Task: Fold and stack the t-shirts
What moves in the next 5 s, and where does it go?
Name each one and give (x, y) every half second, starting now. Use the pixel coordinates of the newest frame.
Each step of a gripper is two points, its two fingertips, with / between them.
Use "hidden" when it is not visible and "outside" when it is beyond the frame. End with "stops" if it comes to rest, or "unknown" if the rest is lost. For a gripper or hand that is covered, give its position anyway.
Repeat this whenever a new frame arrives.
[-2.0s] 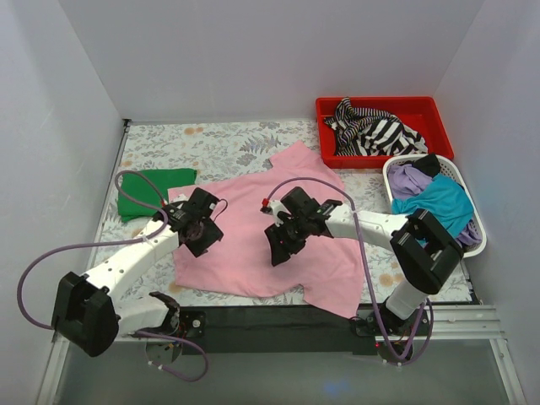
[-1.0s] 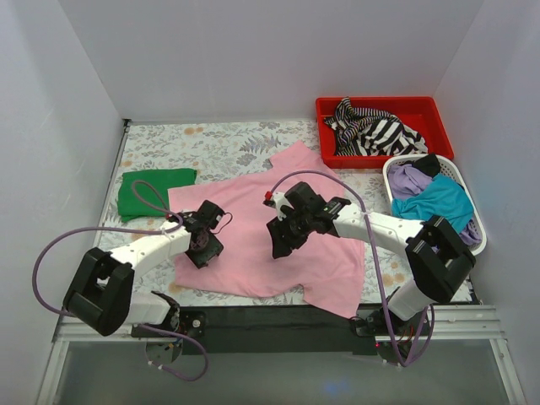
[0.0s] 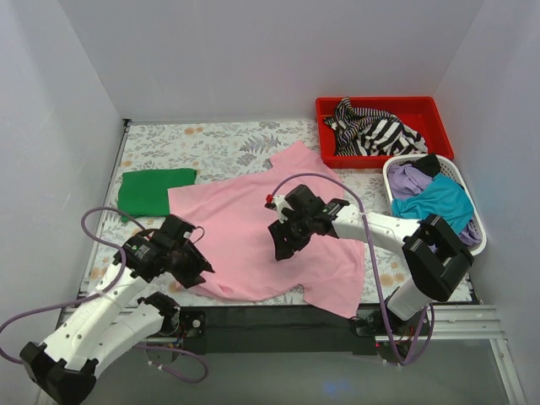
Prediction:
pink t-shirt: (273, 235) (273, 235) (273, 235) (273, 235) (273, 235) (274, 235) (274, 237) (272, 241) (269, 246) stops
robot's left gripper: (204, 280)/(213, 272) (205, 273)/(214, 266) (202, 278)/(211, 271) (204, 285)/(210, 280) (211, 271)/(218, 266) (204, 287)/(209, 283) (216, 285)/(221, 282) (222, 307)/(228, 305) (221, 285)/(227, 283) (211, 242)/(236, 223) (187, 213)/(208, 192)
robot's right gripper: (276, 258)/(285, 250) (277, 258)/(286, 250) (278, 259)/(287, 251) (280, 260)/(289, 252) (280, 260)/(290, 252) (281, 259)/(291, 251) (283, 260)/(293, 252) (288, 266)/(298, 258) (284, 243)/(295, 236) (289, 179)/(302, 176) (291, 168)/(303, 165)

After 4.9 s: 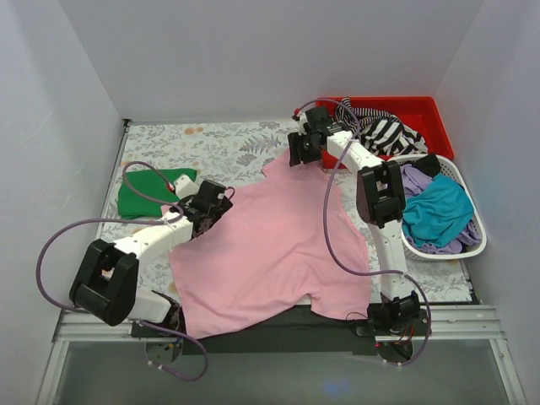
pink t-shirt: (267, 249) (267, 249) (267, 249) (268, 246) (268, 242) (262, 235) (256, 227) stops
folded green t-shirt: (155, 192) (155, 192) (155, 192) (157, 191) (158, 190) (158, 190) (157, 189) (158, 190) (159, 190) (159, 189) (157, 176)
robot's left gripper: (200, 223)/(222, 203) (171, 207)/(191, 186) (163, 208)/(180, 187) (165, 208)/(183, 187) (176, 202)/(177, 201) (171, 193)/(172, 192) (157, 173)/(158, 172) (179, 189)/(181, 187) (173, 186)/(184, 177) (167, 190)/(177, 181) (163, 179)/(171, 170)
robot's right gripper: (290, 165)/(302, 163) (291, 166)/(303, 161) (290, 161)/(304, 156) (293, 155)/(303, 152) (298, 154)/(298, 154) (298, 155)/(298, 155) (306, 140)/(306, 140) (307, 143)/(307, 143) (306, 144)/(307, 144) (305, 155)/(307, 154) (305, 149)/(307, 148)

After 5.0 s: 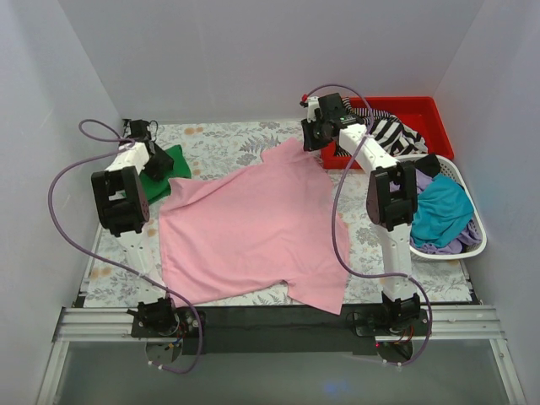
folded green t-shirt: (157, 176) (158, 158) (163, 165) (159, 160) (160, 153) (168, 145) (171, 149) (172, 155) (171, 157) (170, 157) (168, 154)
robot's left gripper: (163, 179)/(171, 170) (166, 155)/(175, 148) (169, 170)/(178, 163) (164, 172)/(174, 164) (160, 157)/(169, 150) (172, 146)/(183, 141) (170, 148)/(182, 142) (162, 168)/(172, 160) (156, 178)/(167, 169) (152, 173)/(162, 164) (143, 162)/(153, 154)
robot's right gripper: (305, 149)/(307, 148) (304, 148)/(307, 147) (301, 150)/(308, 148) (298, 153)/(306, 150) (297, 154)/(305, 151) (296, 154)/(304, 151) (296, 154)/(305, 151) (298, 150)/(310, 145) (292, 151)/(305, 144) (291, 152)/(304, 145) (290, 156)/(304, 149)

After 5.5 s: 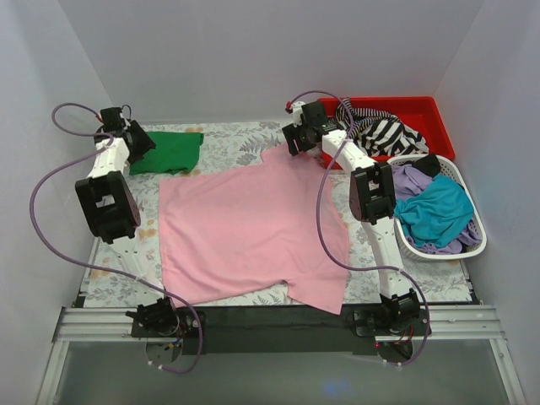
pink t-shirt: (255, 229) (255, 229) (255, 229) (255, 229) (255, 228) (243, 217) (245, 226) (245, 229) (244, 233) stops
robot's left gripper: (143, 157)/(154, 148) (161, 191)/(171, 182) (160, 189)/(170, 179) (164, 187)/(168, 183) (164, 184)/(165, 183) (152, 167)/(153, 166) (160, 184)/(161, 183) (164, 191)/(165, 190) (156, 195)/(158, 194) (156, 202)/(157, 201) (151, 179)/(153, 178)
robot's right gripper: (291, 151)/(306, 144) (292, 147)/(308, 140) (289, 151)/(305, 145) (296, 149)/(300, 148) (298, 150)/(298, 150) (308, 139)/(308, 139) (306, 147)/(306, 147) (302, 167)/(302, 167) (314, 184)/(314, 184) (319, 190)/(319, 190) (319, 184)/(319, 184)

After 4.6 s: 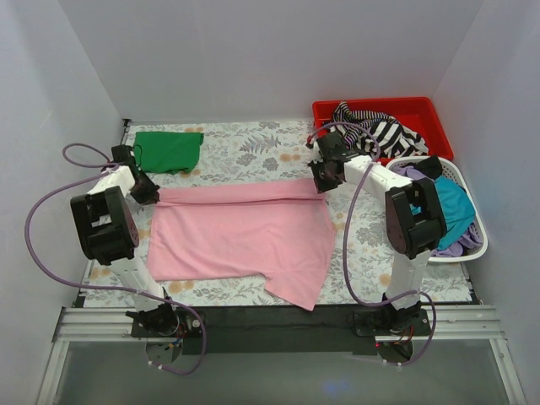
robot's left gripper: (156, 202)/(157, 200) (151, 179)/(153, 178) (154, 190)/(155, 189) (153, 212)/(165, 201) (149, 194)/(161, 181) (159, 200)/(163, 196) (158, 200)/(159, 199) (162, 220)/(163, 219) (148, 209)/(149, 208) (149, 216)/(151, 215) (145, 224)/(159, 211)
robot's right gripper: (319, 191)/(319, 191) (319, 184)/(319, 184) (312, 193)/(312, 193) (316, 207)/(327, 203) (311, 193)/(322, 189) (308, 198)/(318, 195) (308, 206)/(318, 203) (309, 210)/(319, 207) (310, 207)/(320, 204) (309, 208)/(321, 204) (303, 196)/(314, 193)

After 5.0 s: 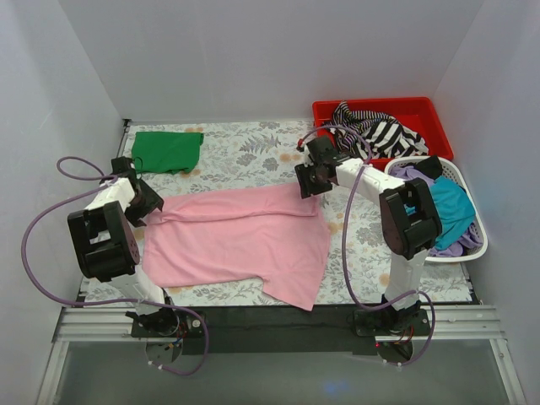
pink t-shirt: (240, 240) (240, 240) (240, 240) (240, 241) (240, 242) (240, 242) (248, 234) stops
robot's left gripper: (145, 224)/(159, 211) (144, 212)/(158, 199) (146, 211)/(160, 197) (150, 211)/(163, 197) (151, 210)/(164, 197) (155, 210)/(168, 197) (154, 215)/(167, 203) (150, 211)/(163, 199) (156, 200)/(166, 189) (160, 196)/(166, 190) (157, 200)/(164, 193)
robot's right gripper: (303, 196)/(314, 193) (308, 196)/(308, 196) (307, 200)/(307, 200) (305, 236)/(305, 236) (306, 232)/(319, 227) (290, 212)/(303, 208) (296, 196)/(310, 195) stops

